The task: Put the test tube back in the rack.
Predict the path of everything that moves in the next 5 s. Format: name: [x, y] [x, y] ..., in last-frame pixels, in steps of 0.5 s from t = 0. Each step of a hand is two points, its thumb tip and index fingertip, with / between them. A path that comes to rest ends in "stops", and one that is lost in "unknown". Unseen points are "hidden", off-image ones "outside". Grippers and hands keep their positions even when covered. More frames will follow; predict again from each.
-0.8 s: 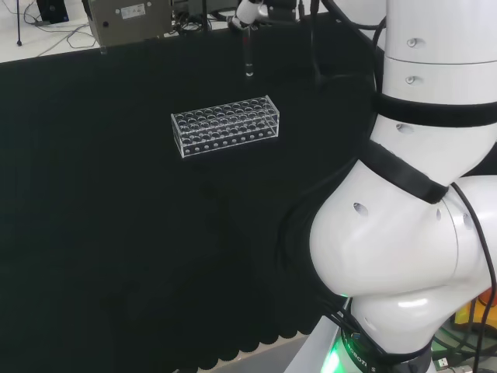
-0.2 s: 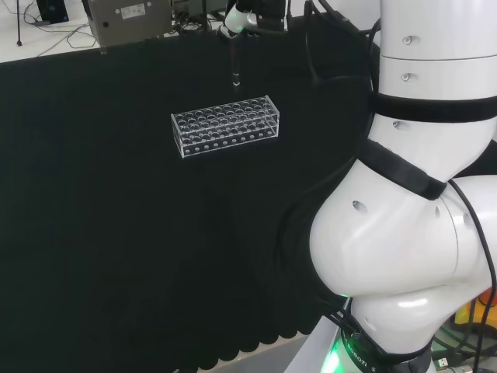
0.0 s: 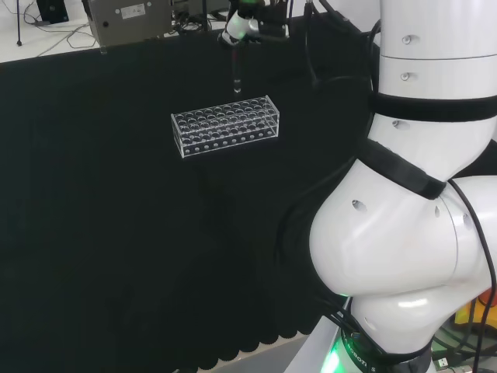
clear test tube: [236, 68] [239, 82] [237, 87] [235, 82] [236, 85] [238, 87] [239, 89] [239, 93] [239, 99] [240, 106] [240, 112]
black and white robot hand: [230, 45]/[238, 42] [233, 63]/[241, 59] [231, 67]/[239, 64] [229, 62]/[237, 58] [230, 64]/[238, 60] [232, 67]/[240, 63] [233, 69]/[241, 65] [233, 74]/[241, 70] [233, 81]/[241, 77] [234, 89]/[242, 85] [234, 95]/[242, 91]

